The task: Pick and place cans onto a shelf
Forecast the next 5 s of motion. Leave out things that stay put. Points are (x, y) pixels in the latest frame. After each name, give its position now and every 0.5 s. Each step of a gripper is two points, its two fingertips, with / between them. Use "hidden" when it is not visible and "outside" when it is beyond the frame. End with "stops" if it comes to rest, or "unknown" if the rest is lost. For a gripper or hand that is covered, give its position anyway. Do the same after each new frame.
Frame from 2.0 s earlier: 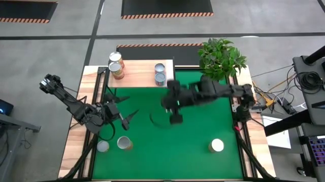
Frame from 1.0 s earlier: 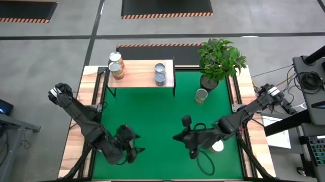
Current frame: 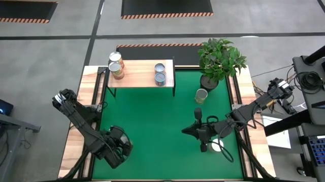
tall can with orange label: (125, 144) (125, 144) (126, 142) (127, 141) (139, 111) hidden (126, 81) (124, 79) (126, 78) (128, 76) (128, 76)
robot's left gripper: (116, 138)/(128, 144) (116, 139)/(129, 145) (118, 139)/(128, 144) (120, 137)/(130, 142) (132, 106)/(141, 113) (129, 79)/(135, 90) (121, 74)/(127, 83) (121, 75)/(127, 84) (123, 71)/(130, 80) (124, 69)/(131, 78) (124, 67)/(131, 76)

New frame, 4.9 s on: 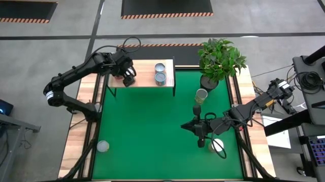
robot's left gripper: (124, 68)/(131, 77) (126, 66)/(133, 75) (132, 78)/(139, 88) (127, 86)/(128, 87) (123, 87)/(123, 87) (123, 87)/(123, 87) (123, 86)/(123, 86) stops
robot's right gripper: (181, 127)/(181, 126) (180, 124)/(180, 124) (173, 106)/(173, 106) (158, 84)/(158, 84) (147, 65)/(147, 65) (137, 59)/(137, 59) (132, 66)/(132, 66) (132, 72)/(132, 72) (132, 73)/(132, 73) (132, 81)/(132, 81) (132, 73)/(132, 73)

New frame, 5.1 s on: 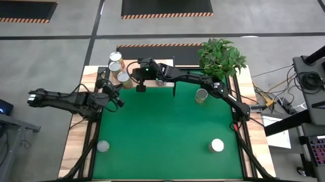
robot's left gripper: (123, 84)/(123, 84) (121, 82)/(121, 82) (122, 85)/(122, 85) (123, 85)/(123, 85) (122, 83)/(122, 83) (121, 87)/(121, 87) (117, 82)/(117, 82) (118, 81)/(118, 81) (117, 79)/(117, 79) (123, 88)/(123, 88) (120, 82)/(120, 82)
robot's right gripper: (131, 75)/(131, 75) (131, 79)/(131, 79) (132, 77)/(132, 77) (129, 71)/(129, 71) (129, 79)/(129, 79) (132, 71)/(132, 71) (128, 73)/(128, 73) (130, 77)/(130, 77) (133, 78)/(133, 78) (138, 75)/(138, 75) (135, 73)/(135, 73)

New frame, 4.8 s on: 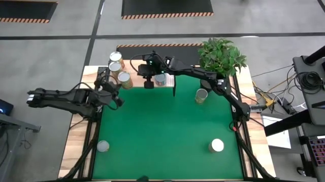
tall can with orange label: (125, 80) (125, 80) (125, 79) (125, 79) (123, 80) (121, 80) (121, 80) (121, 80) (122, 80) (120, 80) (118, 80)
robot's left gripper: (122, 85)/(122, 85) (121, 84)/(121, 84) (120, 81)/(120, 81) (120, 80)/(120, 80) (114, 75)/(114, 75) (123, 82)/(123, 82) (119, 77)/(119, 77) (121, 77)/(121, 77) (121, 76)/(121, 76) (119, 77)/(119, 77) (116, 77)/(116, 77)
robot's right gripper: (138, 74)/(138, 74) (134, 75)/(134, 75) (135, 75)/(135, 75) (133, 75)/(133, 75) (128, 78)/(128, 78) (139, 82)/(139, 82) (152, 96)/(152, 96) (160, 105)/(160, 105) stops

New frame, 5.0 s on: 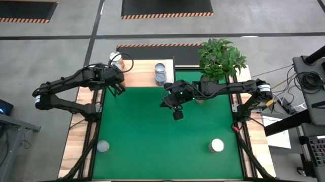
robot's left gripper: (116, 77)/(116, 77) (115, 76)/(115, 76) (113, 76)/(113, 76) (114, 77)/(114, 77) (113, 77)/(113, 77) (112, 76)/(112, 76) (112, 74)/(112, 74) (117, 87)/(117, 87) (115, 82)/(115, 82) (126, 80)/(126, 80) (126, 67)/(126, 67)
robot's right gripper: (160, 106)/(160, 106) (160, 106)/(160, 106) (160, 106)/(160, 106) (161, 108)/(161, 108) (161, 108)/(161, 108) (161, 108)/(161, 108) (161, 108)/(161, 108) (162, 108)/(162, 108) (162, 108)/(162, 108) (163, 108)/(163, 108) (166, 109)/(166, 109)

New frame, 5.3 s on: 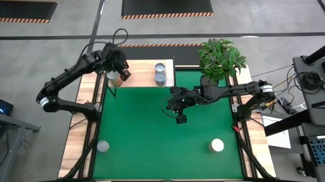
can with pale green label: hidden hidden hidden hidden hidden (201, 96) (201, 96) (201, 96) (199, 97) (193, 101) (178, 103)
robot's left gripper: (127, 66)/(127, 66) (124, 65)/(124, 65) (124, 64)/(124, 64) (137, 86)/(137, 86) (135, 96)/(135, 96) stops
robot's right gripper: (166, 109)/(166, 109) (166, 109)/(166, 109) (166, 109)/(166, 109) (176, 111)/(176, 111) (193, 106)/(193, 106) (200, 95)/(201, 95) (198, 96)/(205, 91) (197, 99)/(207, 93) (197, 99)/(204, 94) (192, 106)/(199, 100) (179, 109)/(183, 100)

